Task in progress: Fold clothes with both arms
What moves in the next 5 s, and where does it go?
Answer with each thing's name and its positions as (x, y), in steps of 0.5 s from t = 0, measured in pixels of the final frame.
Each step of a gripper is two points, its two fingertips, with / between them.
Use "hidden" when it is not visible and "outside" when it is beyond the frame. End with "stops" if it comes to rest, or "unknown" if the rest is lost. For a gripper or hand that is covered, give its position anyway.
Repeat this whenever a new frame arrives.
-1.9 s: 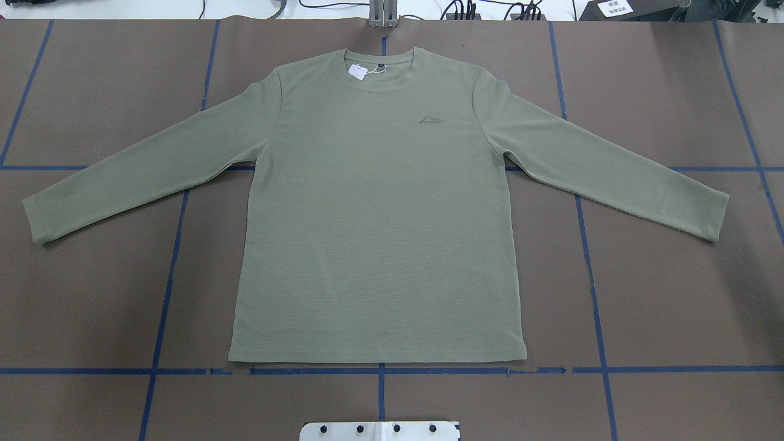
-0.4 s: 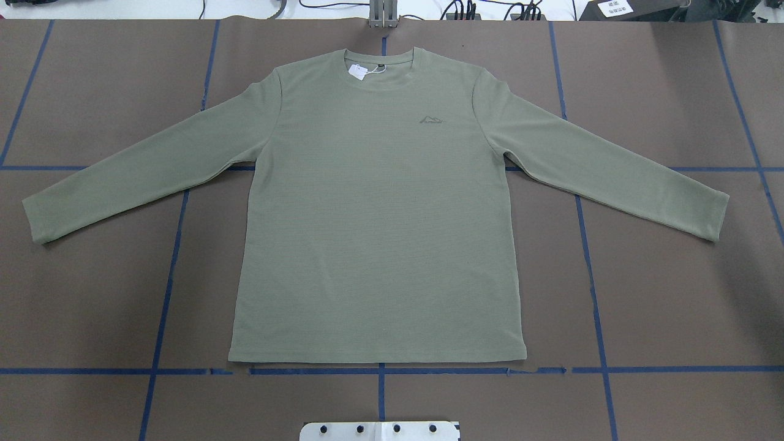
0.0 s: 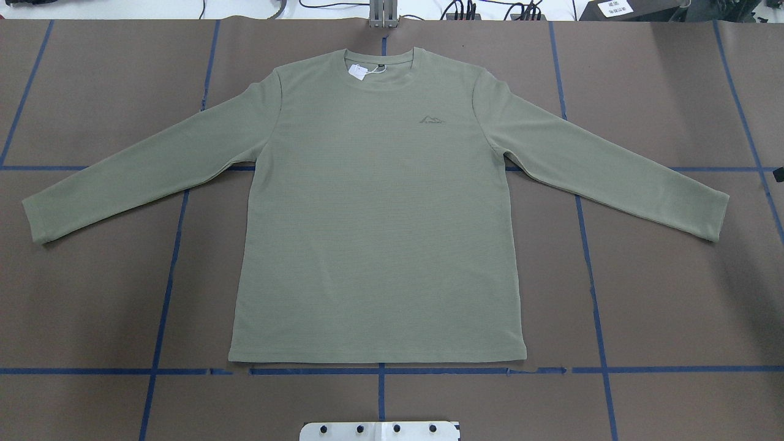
green long-sleeve shirt: (380, 205) (380, 205) (380, 205) (380, 205) (380, 205) (380, 205) (380, 205) (379, 205) (373, 203) (360, 205) (355, 205)
robot's right gripper: (777, 177)/outside (749, 169)/outside (723, 179)/(760, 181) (714, 191)/(749, 194) (712, 196)/(743, 198) (711, 198)/(736, 200) (719, 200)/(720, 200) (708, 186)/(710, 186) (648, 161)/(649, 161) (491, 116)/(493, 117) (326, 108)/(327, 109)

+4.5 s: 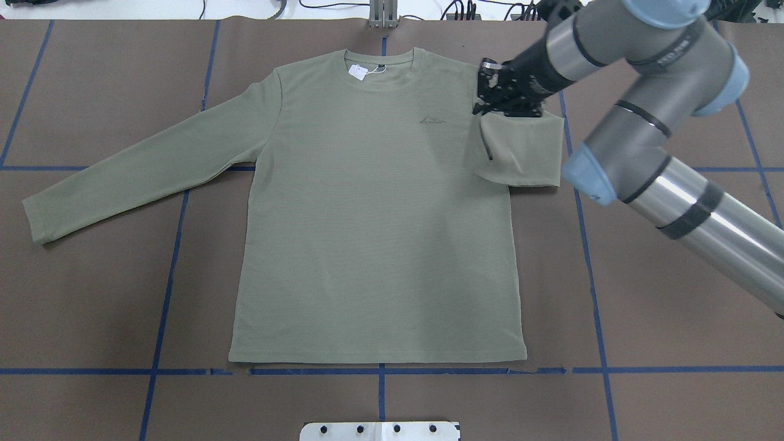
robot's left gripper: outside outside outside outside outside outside outside outside/(13, 192) (12, 196)/(42, 199) (12, 199)/(41, 202) (17, 200)/(43, 204)
robot's right gripper: (479, 113)/(481, 114) (316, 110)/(318, 112) (257, 135)/(259, 136) (252, 125)/(254, 126) (241, 112)/(263, 125) (235, 99)/(279, 130) (351, 107)/(391, 137) (448, 116)/(486, 146) (482, 120)/(519, 150) stops

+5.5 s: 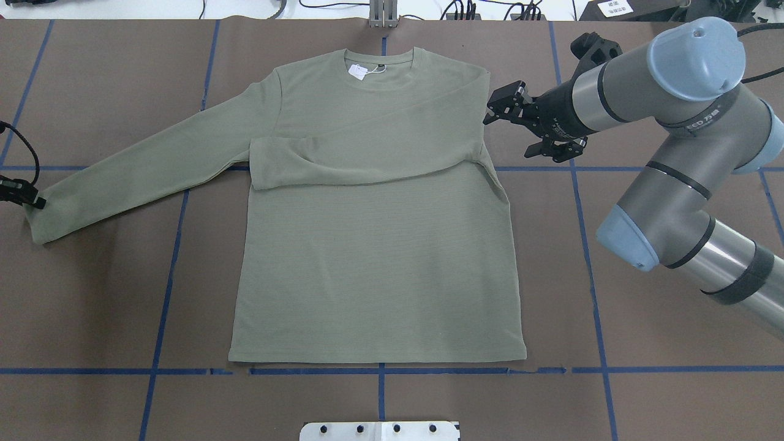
green long-sleeve shirt: (347, 207) (349, 207) (354, 207) (364, 210) (374, 212) stops
robot's left gripper: (28, 202)/(46, 204) (51, 196)/(52, 197) (92, 166)/(93, 166) (221, 124)/(222, 123) (379, 103)/(381, 102) (449, 131)/(450, 130) (474, 144)/(475, 143) (486, 149)/(498, 141) (457, 176)/(493, 152) (389, 205)/(426, 184) (325, 224)/(361, 205)
robot's right gripper: (487, 121)/(525, 152) (488, 121)/(525, 151) (504, 129)/(542, 157) (556, 143)/(597, 164) (612, 150)/(654, 167) (654, 149)/(696, 165) (665, 149)/(706, 164) (667, 150)/(709, 165) (661, 148)/(702, 166) (594, 193)/(634, 216) (530, 275)/(570, 299)

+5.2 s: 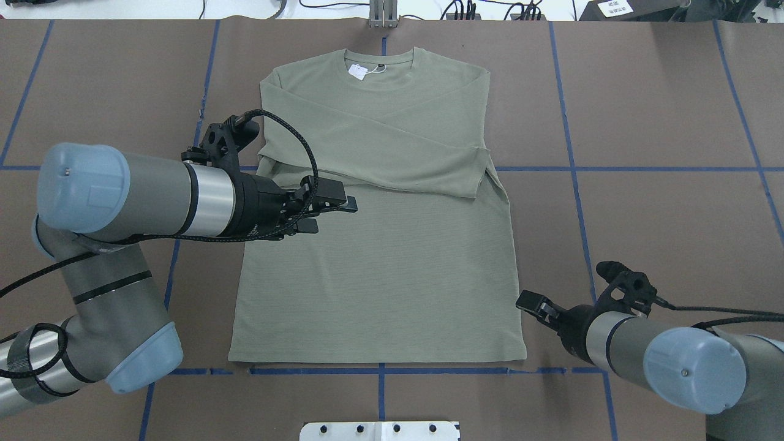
robot's left gripper: (319, 225)/(355, 206) (317, 224)/(353, 205) (311, 224)/(346, 205) (307, 225)/(343, 206) (303, 226)/(338, 207) (291, 231)/(326, 211) (255, 249)/(289, 229) (216, 282)/(253, 264) (208, 331)/(248, 315) (220, 356)/(256, 343) (223, 361)/(254, 350)
robot's right gripper: (521, 300)/(560, 326) (513, 327)/(548, 352) (501, 341)/(535, 364) (504, 342)/(535, 363) (514, 349)/(524, 356) (518, 352)/(519, 353) (513, 357)/(514, 357) (503, 363)/(504, 364) (504, 351)/(505, 352) (505, 348)/(506, 349) (510, 340)/(511, 341)

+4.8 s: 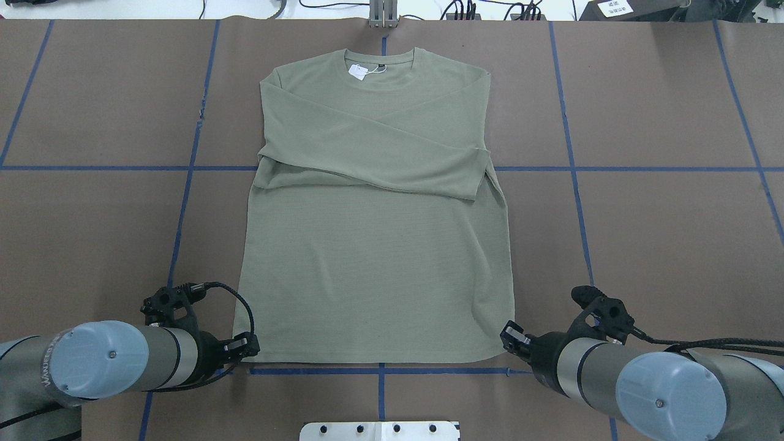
green long-sleeve shirt: (376, 213) (376, 213) (376, 213) (378, 213) (386, 228) (391, 243) (389, 215) (388, 188) (389, 169) (386, 161) (384, 156)
robot's left gripper: (223, 360)/(255, 348) (224, 361)/(252, 351) (228, 360)/(249, 353) (243, 357)/(244, 356) (255, 374)/(256, 373) (258, 407)/(260, 407) (256, 332)/(257, 332) (242, 219)/(243, 218) (248, 144)/(250, 143) (255, 106)/(256, 106) (258, 97)/(259, 97)
robot's right gripper: (508, 344)/(509, 345) (511, 336)/(512, 337) (511, 335)/(513, 336) (512, 332)/(514, 333) (533, 367)/(534, 368) (554, 378)/(556, 379) (562, 304)/(563, 305) (542, 211)/(543, 212) (530, 132)/(531, 133) (503, 94)/(504, 95) (499, 92)/(500, 93)

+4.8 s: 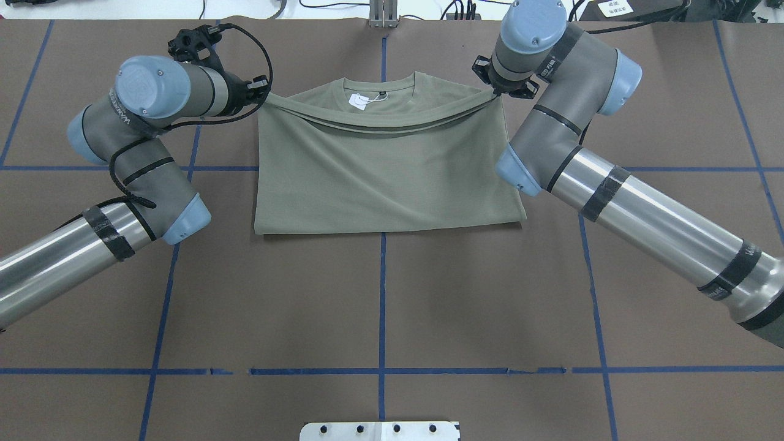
green long-sleeve shirt: (385, 157) (384, 156) (383, 156) (383, 156) (383, 156) (383, 156) (383, 156) (383, 156) (382, 156) (404, 174) (434, 199)
robot's left gripper: (260, 98)/(261, 97) (254, 99)/(255, 98) (255, 99)/(256, 98) (247, 99)/(268, 91) (251, 100)/(273, 91) (247, 103)/(269, 94) (247, 102)/(270, 93) (247, 100)/(270, 91) (247, 100)/(269, 91) (251, 97)/(273, 88) (271, 113)/(295, 102)
robot's right gripper: (498, 92)/(499, 92) (500, 93)/(501, 93) (498, 92)/(501, 94) (491, 88)/(505, 95) (501, 127)/(521, 138) (504, 168)/(528, 184) (503, 192)/(529, 210) (503, 199)/(530, 218) (511, 207)/(519, 213) (522, 214)/(523, 215) (557, 285)/(558, 286)

